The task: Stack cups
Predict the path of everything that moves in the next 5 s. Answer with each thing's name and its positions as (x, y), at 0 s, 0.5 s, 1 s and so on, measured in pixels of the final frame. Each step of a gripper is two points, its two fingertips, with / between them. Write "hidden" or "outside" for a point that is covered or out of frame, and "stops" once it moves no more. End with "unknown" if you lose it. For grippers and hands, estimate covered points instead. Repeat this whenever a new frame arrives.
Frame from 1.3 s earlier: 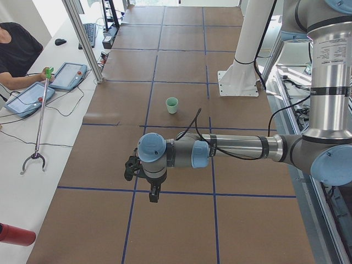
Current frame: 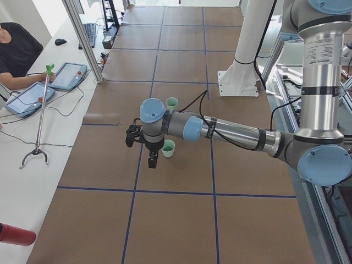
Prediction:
light green cup: (168, 148) (168, 148) (168, 148) (168, 148) (168, 142) (169, 136) (169, 129) (167, 111) (169, 102) (171, 94) (171, 96)
black robot gripper: (152, 168)/(153, 162) (157, 166)/(158, 160) (163, 164)/(163, 157) (168, 162)/(168, 155) (169, 154)/(169, 148) (169, 146)/(169, 141) (170, 135)/(170, 132) (169, 115)/(169, 112) (171, 107)/(170, 103) (173, 99)/(172, 96) (173, 100)/(172, 96)

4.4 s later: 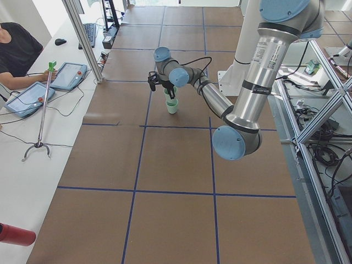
light green cup: (171, 94) (171, 96) (171, 98) (172, 101) stops
black robot gripper: (173, 99)/(172, 96) (173, 100)/(172, 96) (173, 101)/(172, 98) (172, 102)/(171, 99) (168, 106)/(167, 103) (155, 117)/(155, 114) (141, 129)/(142, 124) (135, 156)/(137, 152) (137, 182)/(139, 178) (141, 192)/(142, 188) (144, 203)/(145, 198)

